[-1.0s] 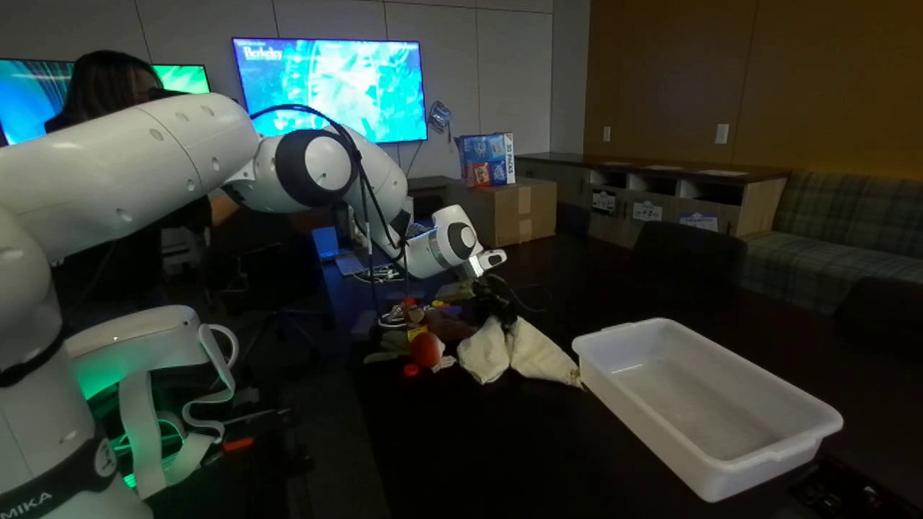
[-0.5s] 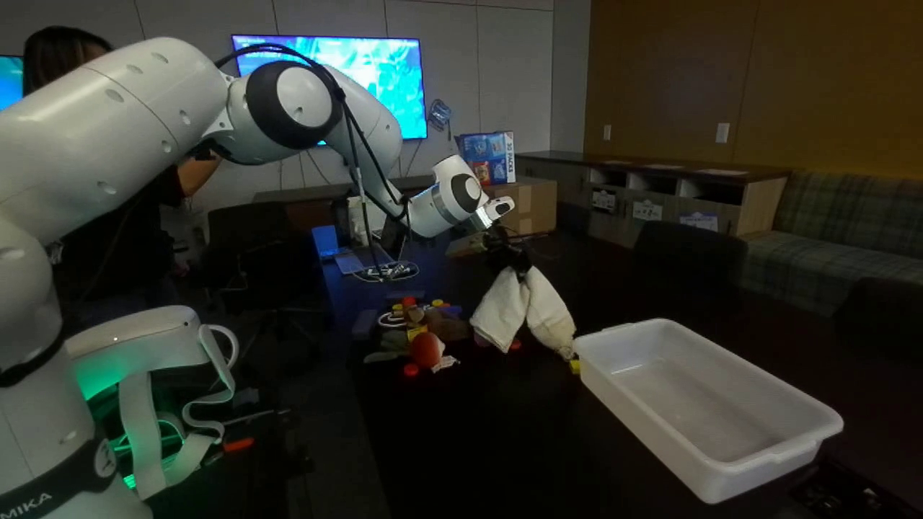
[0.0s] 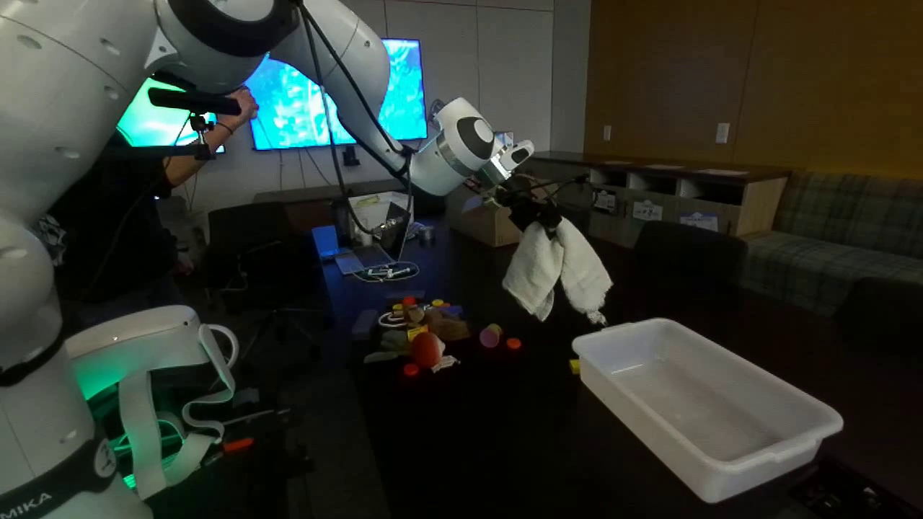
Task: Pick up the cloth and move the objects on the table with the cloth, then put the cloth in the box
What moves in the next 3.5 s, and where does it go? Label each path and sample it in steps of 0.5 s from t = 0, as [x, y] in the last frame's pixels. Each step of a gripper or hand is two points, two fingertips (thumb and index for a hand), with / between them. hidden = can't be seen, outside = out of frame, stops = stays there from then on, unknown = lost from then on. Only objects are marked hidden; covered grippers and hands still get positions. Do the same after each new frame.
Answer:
white cloth: [557, 271] [607, 312] [658, 353] [698, 389] [696, 404] [694, 418] stops
human hand on the left: [242, 91]/[255, 98] outside outside outside outside outside outside [20, 39]/[35, 40]
human hand on the right: [190, 267]/[187, 274] outside outside outside outside [181, 276]/[175, 283] [166, 280]/[161, 288] [152, 285]/[146, 294]
gripper: [558, 237]/[551, 238] [606, 237]/[600, 238] [669, 287]/[664, 286] [702, 342]/[694, 336] [673, 322]/[650, 316] [615, 322]/[585, 321] [548, 330]/[516, 329] [481, 329]/[451, 328]

